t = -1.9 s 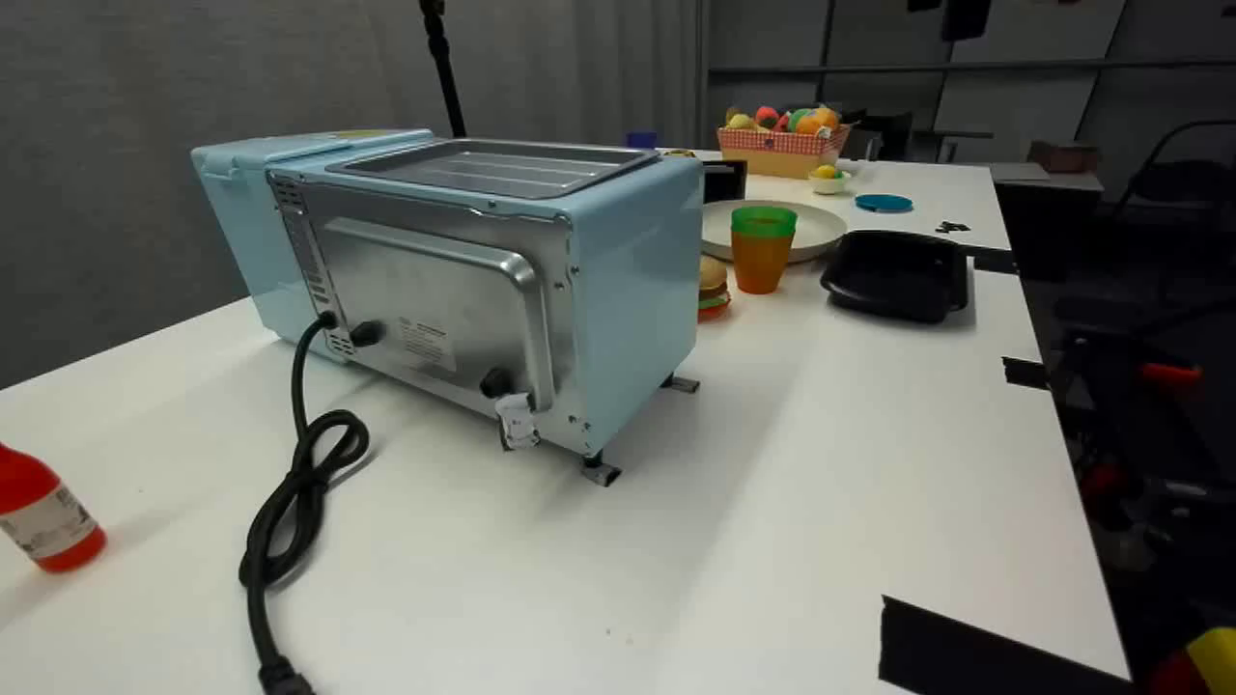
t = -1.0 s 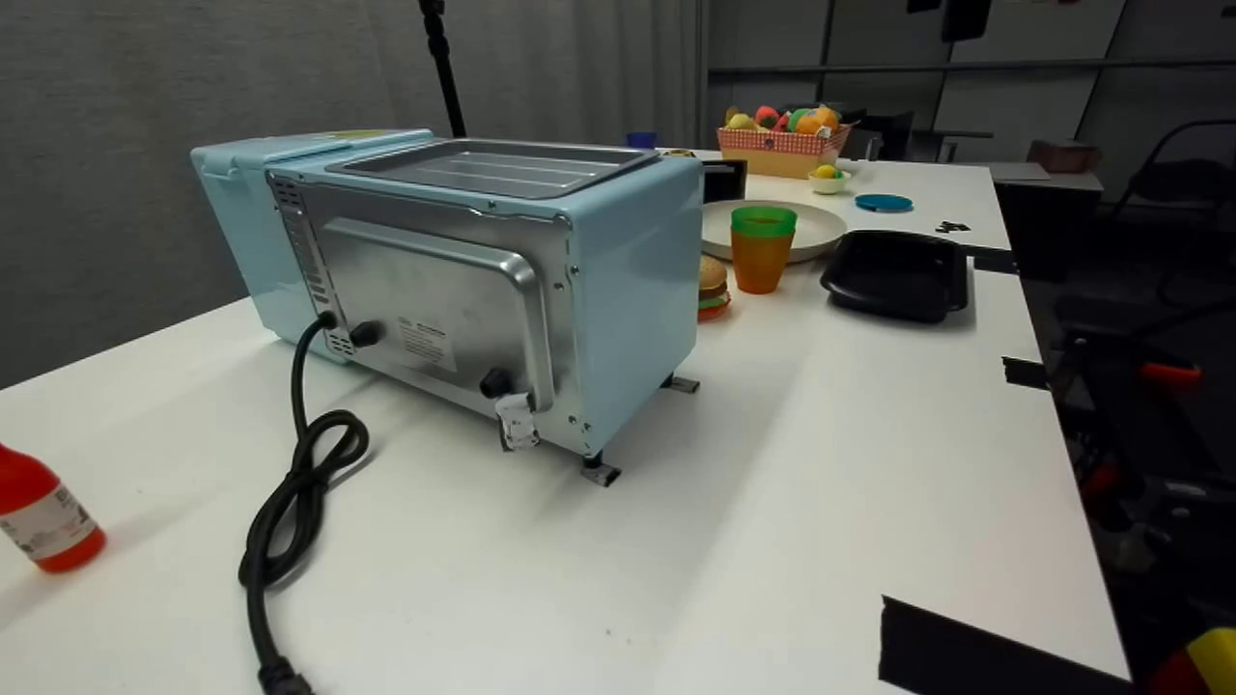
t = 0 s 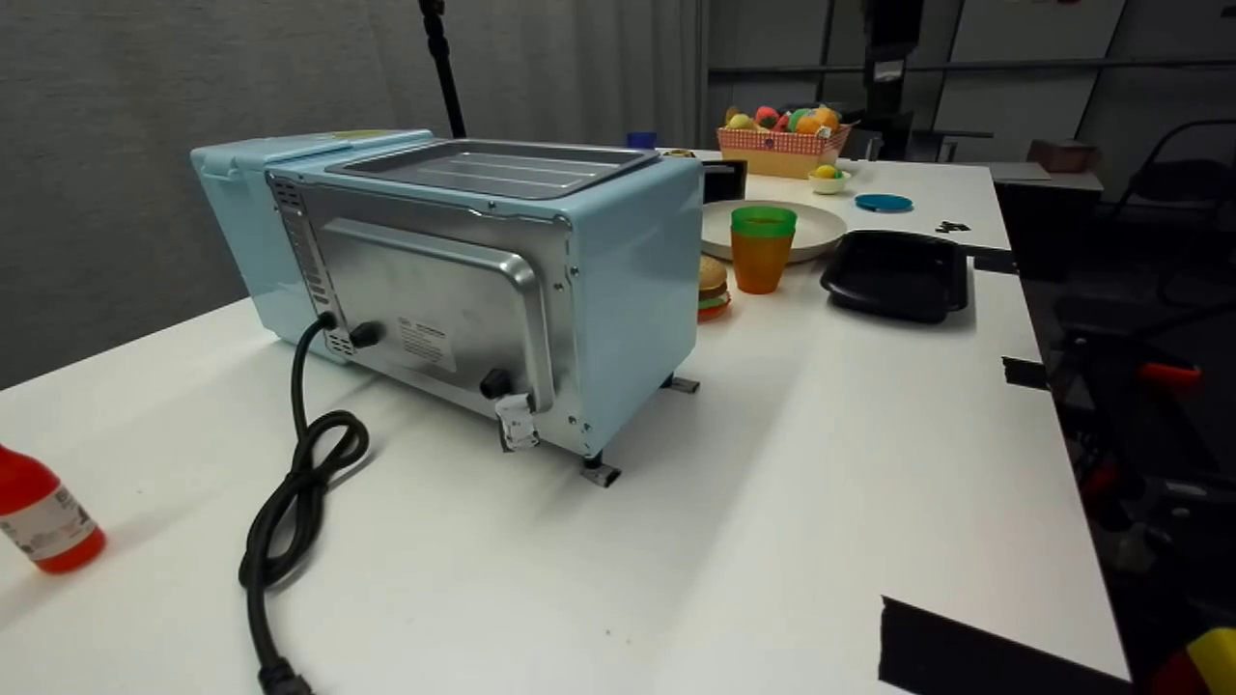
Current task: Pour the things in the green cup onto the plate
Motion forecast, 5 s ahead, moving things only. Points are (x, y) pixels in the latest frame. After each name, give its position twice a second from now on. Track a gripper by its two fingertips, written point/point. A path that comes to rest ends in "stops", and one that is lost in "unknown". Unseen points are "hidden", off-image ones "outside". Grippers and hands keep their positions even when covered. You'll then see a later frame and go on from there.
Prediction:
robot gripper: (883, 114)/(881, 83) (820, 180)/(844, 146) (807, 222)/(846, 189) (802, 236)/(850, 205) (785, 237)/(836, 210) (759, 237)/(812, 212) (745, 244)/(801, 219) stops

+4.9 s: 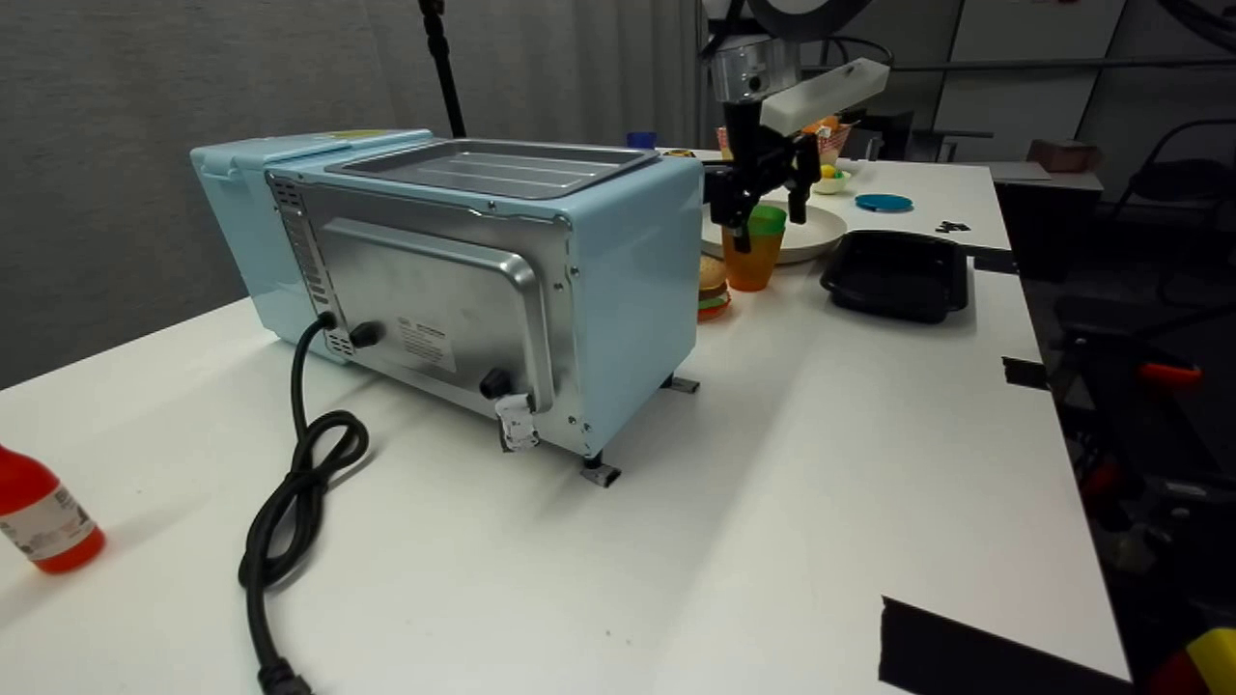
green plastic cup: (755, 239) (752, 238) (743, 233) (750, 198) (783, 172) (784, 160) (757, 149) (747, 141) (737, 133) (728, 124) (722, 107)
orange plastic cup: (751, 255) (748, 253) (739, 249) (744, 216) (776, 190) (777, 177) (749, 166) (737, 154) (726, 142) (714, 130) (708, 112)
robot gripper: (742, 253)/(798, 224) (738, 251)/(788, 226) (728, 242)/(779, 220) (734, 201)/(788, 187) (767, 167)/(819, 165) (767, 150)/(821, 158) (740, 137)/(794, 149) (734, 125)/(786, 145) (728, 113)/(778, 142) (722, 101)/(770, 138) (721, 83)/(764, 126)

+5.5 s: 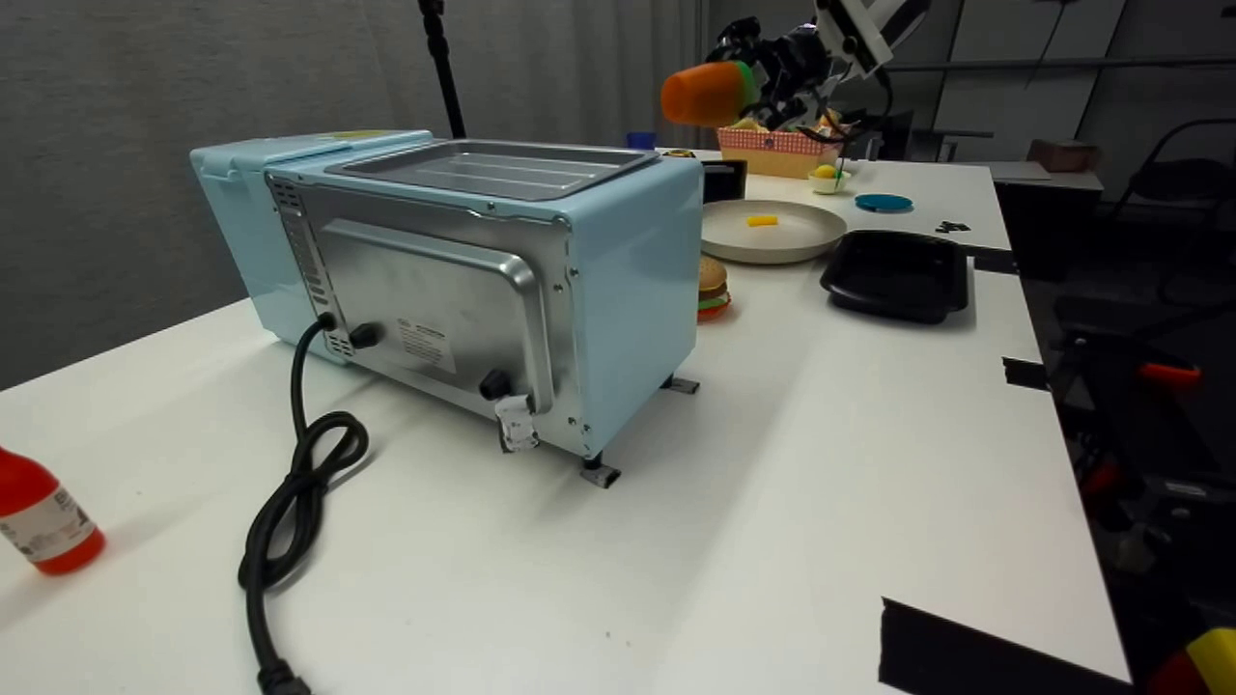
green plastic cup: (717, 91) (718, 78) (717, 76) (718, 72) (722, 61) (722, 52) (724, 49) (730, 50) (737, 52) (745, 79) (754, 110)
orange plastic cup: (703, 95) (704, 79) (705, 76) (706, 71) (711, 58) (711, 48) (713, 45) (720, 47) (727, 48) (735, 78) (743, 113)
yellow toy fry: hidden (738, 189) (734, 221) (738, 242) stops
yellow toy fry: hidden (742, 164) (775, 212) (790, 242) stops
yellow toy fry: hidden hidden hidden (732, 102) (735, 96) (735, 89) (733, 114) (735, 166) (737, 217) stops
robot gripper: (720, 66)/(759, 114) (724, 52)/(759, 103) (725, 49)/(758, 103) (729, 46)/(756, 102) (737, 38)/(756, 95) (740, 30)/(754, 87) (743, 28)/(754, 85) (748, 29)/(758, 86) (754, 31)/(762, 87) (763, 55)/(766, 109) (771, 83)/(770, 134)

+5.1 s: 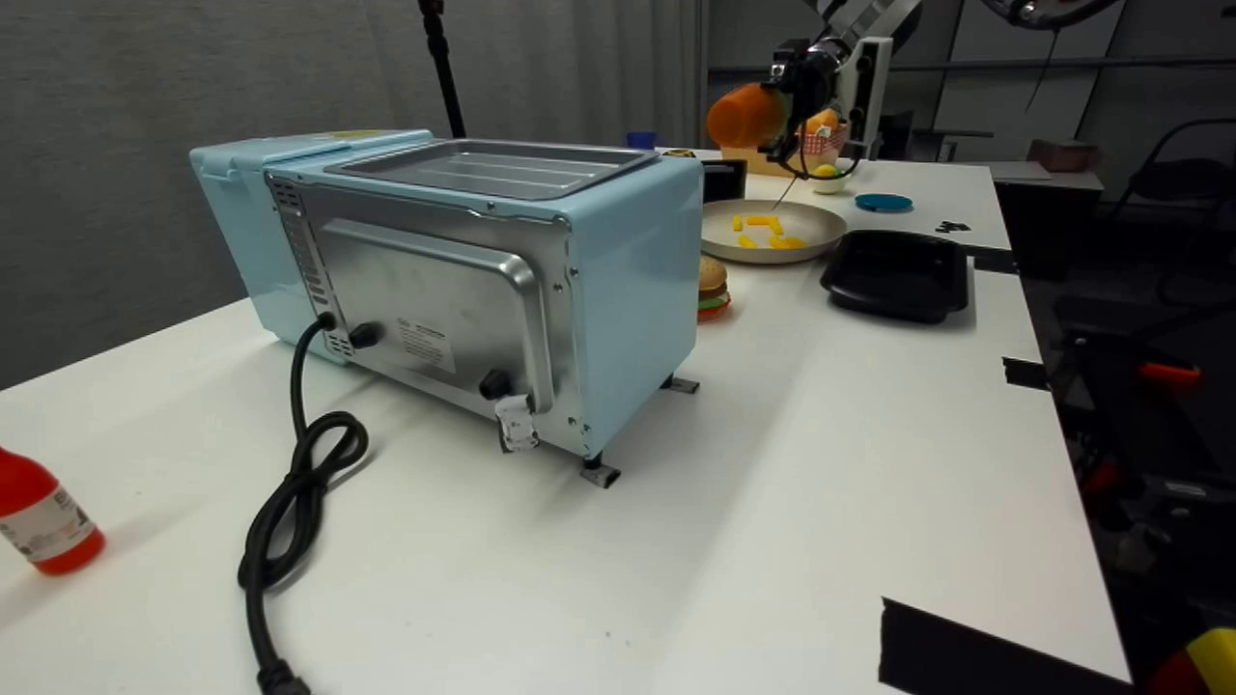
green plastic cup: (755, 114) (750, 139) (743, 158) (737, 168) (730, 176) (724, 183) (718, 190) stops
orange plastic cup: (744, 118) (740, 147) (733, 167) (727, 177) (720, 185) (714, 193) (708, 200) stops
yellow toy fry: (786, 243) (786, 243) (786, 243) (786, 243) (786, 243) (786, 243) (786, 243) (780, 244) (771, 239) (763, 232) (755, 230)
robot gripper: (772, 87)/(771, 137) (765, 114)/(771, 153) (760, 136)/(766, 166) (756, 150)/(755, 169) (751, 164)/(743, 168) (744, 176)/(732, 167) (737, 186)/(726, 170) (733, 192)/(721, 172) (733, 194)/(720, 172) (735, 199)/(719, 172) (736, 208)/(717, 172)

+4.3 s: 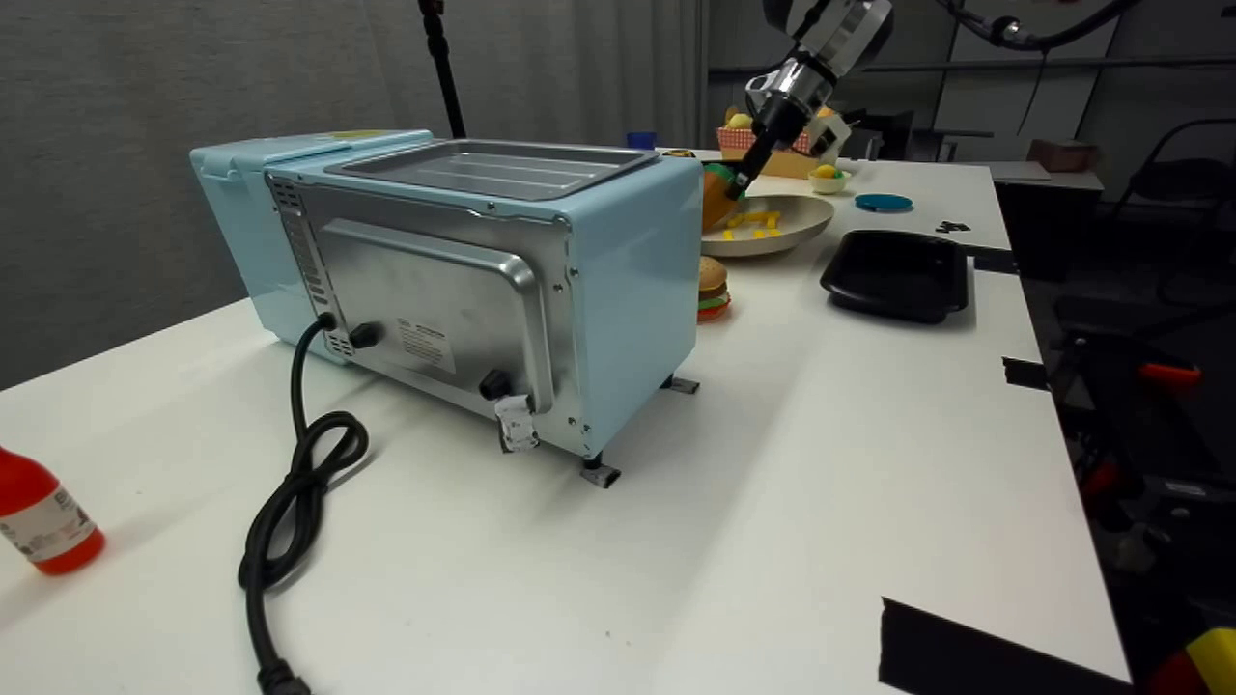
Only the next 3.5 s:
robot gripper: (734, 195)/(720, 172) (735, 204)/(718, 172) (729, 168)/(720, 139) (730, 62)/(727, 50) outside outside outside outside

